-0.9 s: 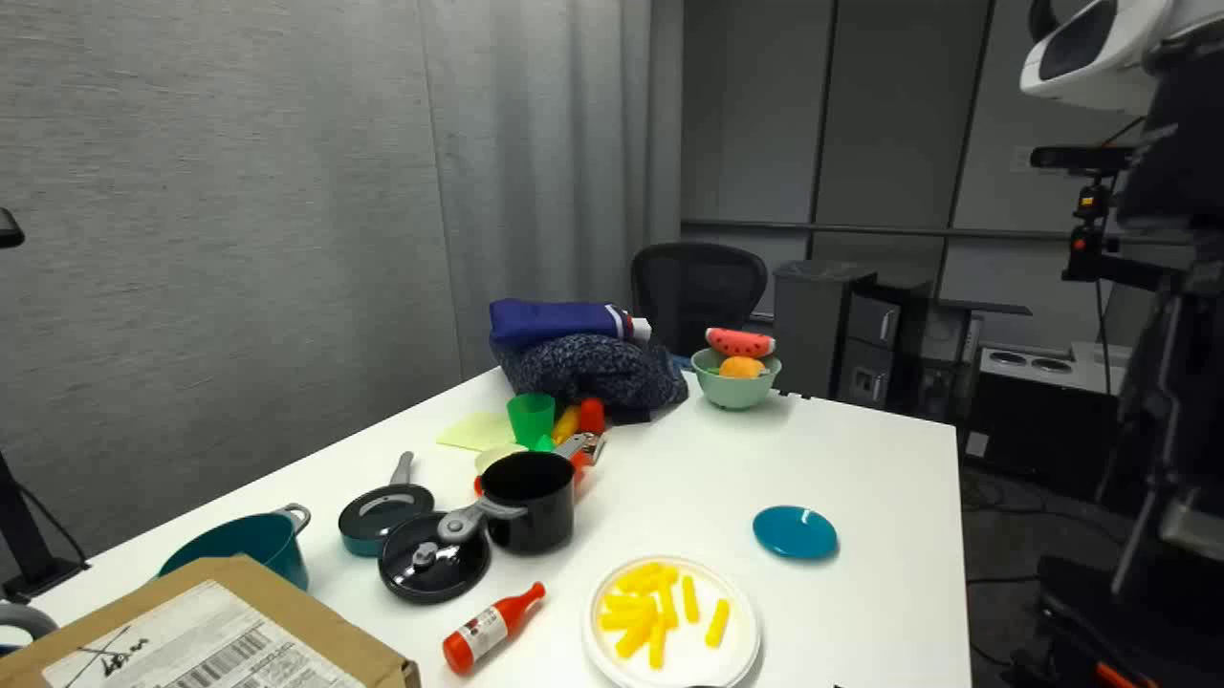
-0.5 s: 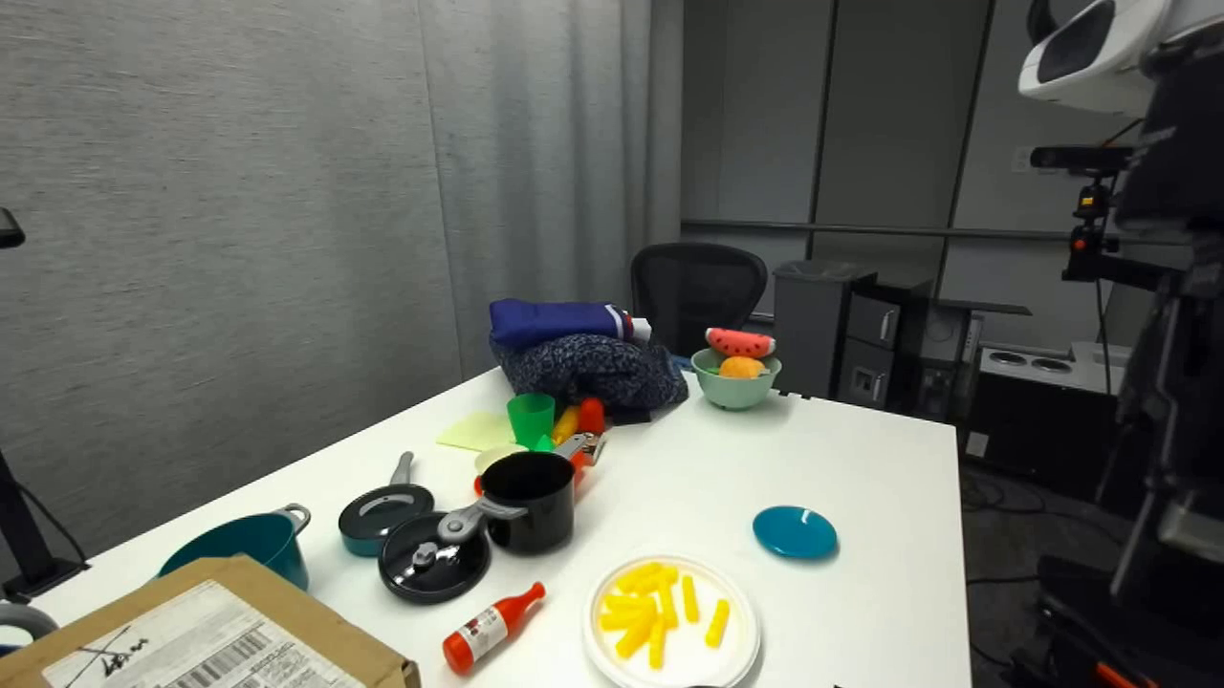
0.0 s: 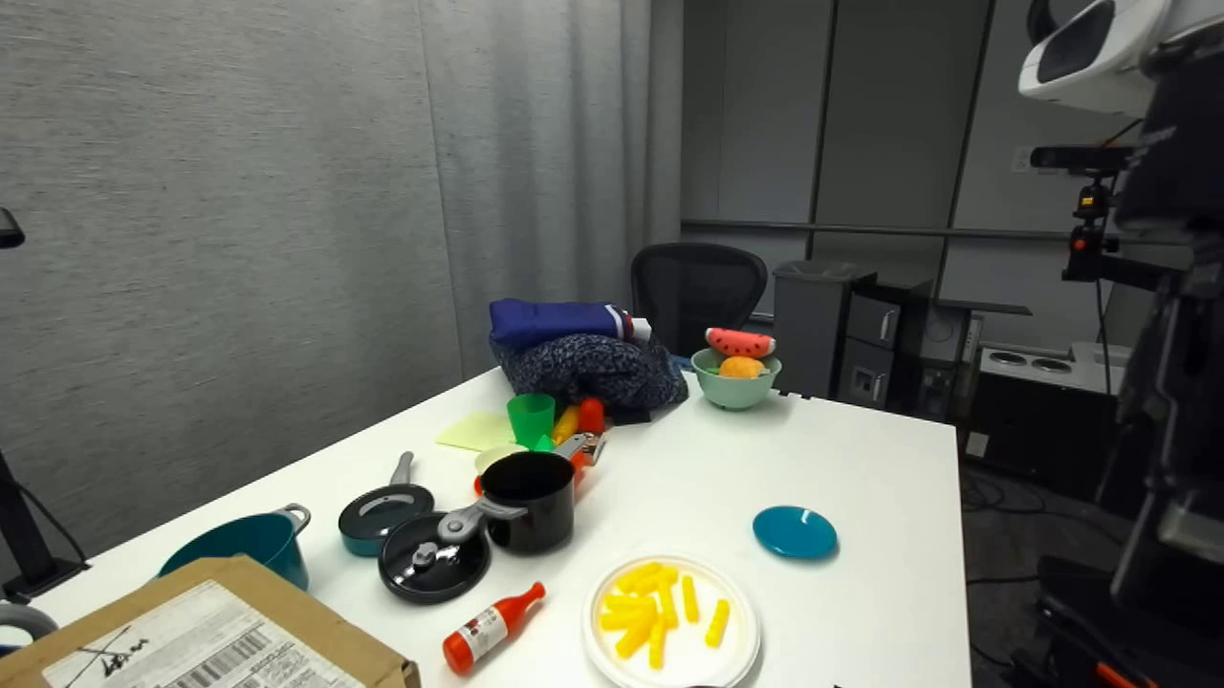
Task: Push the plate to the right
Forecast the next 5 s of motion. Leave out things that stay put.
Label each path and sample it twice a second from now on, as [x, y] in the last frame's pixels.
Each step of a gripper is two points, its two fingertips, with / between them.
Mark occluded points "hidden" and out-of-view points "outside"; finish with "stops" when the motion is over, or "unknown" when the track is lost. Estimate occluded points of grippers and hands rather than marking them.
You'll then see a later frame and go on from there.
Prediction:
white plate with yellow fries: [671, 625] [671, 625] [671, 625] [671, 625] [671, 625] [671, 625] [671, 625] [671, 625] [671, 625] [683, 610] [699, 588]
gripper: [1126, 509]/[1154, 600] [976, 460]/[933, 510] [818, 442]/[752, 473] [773, 482]/[708, 522] [774, 491]/[709, 531] [731, 524]/[668, 574] [687, 570]/[625, 629] [677, 591]/[616, 651] [674, 628]/outside [695, 599]/[642, 665] [709, 572]/[655, 628]

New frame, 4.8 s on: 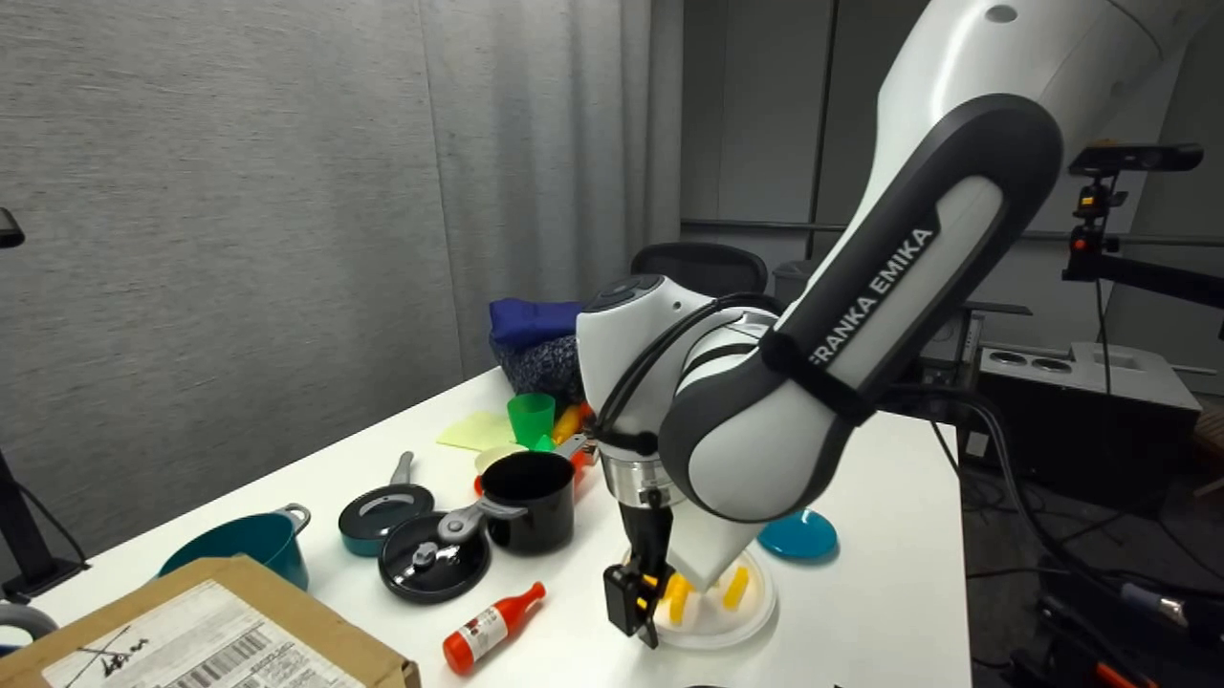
white plate with yellow fries: [698, 591] [700, 585] [702, 580] [702, 579] [702, 579] [698, 572] [691, 558] [683, 544] [678, 526] [674, 507] [664, 505]
gripper: [704, 580]/[650, 640] [700, 563]/[644, 617] [732, 559]/[676, 615] [766, 569]/[726, 636] [748, 552]/[710, 618] [765, 583]/[724, 650] [751, 541]/[706, 595] [704, 504]/[652, 548] [696, 529]/[634, 566] [732, 527]/[674, 564] [753, 506]/[698, 540]

